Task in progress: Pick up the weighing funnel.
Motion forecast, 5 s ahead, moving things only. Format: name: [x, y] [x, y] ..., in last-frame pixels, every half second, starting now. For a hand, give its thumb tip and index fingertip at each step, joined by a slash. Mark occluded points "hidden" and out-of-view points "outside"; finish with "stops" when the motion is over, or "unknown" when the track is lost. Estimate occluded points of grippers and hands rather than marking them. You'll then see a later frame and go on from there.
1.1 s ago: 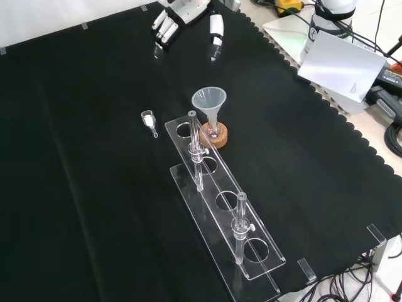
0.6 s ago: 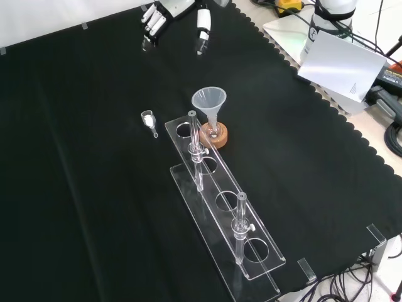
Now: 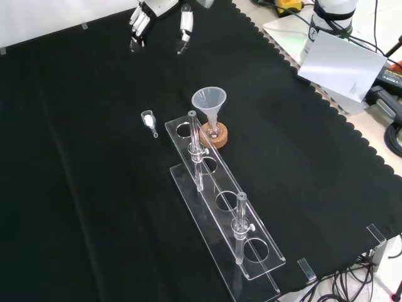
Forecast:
white and black robot hand: [179, 53]/[134, 51] [175, 69]/[132, 69] [171, 85]/[130, 87] [173, 92]/[133, 94] [175, 99]/[136, 101] [174, 104]/[135, 106] [173, 108]/[135, 110] [171, 112]/[133, 114] [168, 113]/[131, 116] [166, 114]/[130, 117] [165, 115]/[131, 119]

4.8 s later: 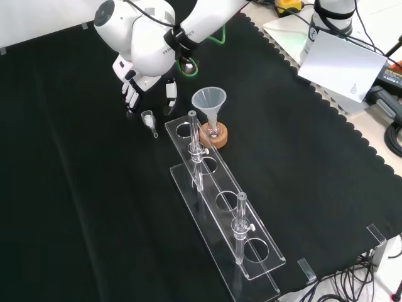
small glass weighing funnel with white powder: [150, 122] [150, 122] [150, 122] [150, 122] [151, 122] [151, 122] [151, 121] [148, 113] [144, 99] [145, 84] [151, 72]
white and black robot hand: [165, 115]/[130, 118] [165, 116]/[131, 120] [163, 118]/[132, 121] [161, 119]/[131, 122] [162, 120]/[141, 120] [161, 120]/[142, 120] [161, 120]/[144, 119] [158, 113]/[140, 111] [155, 99]/[136, 95] [156, 84]/[138, 79] [163, 73]/[144, 67]

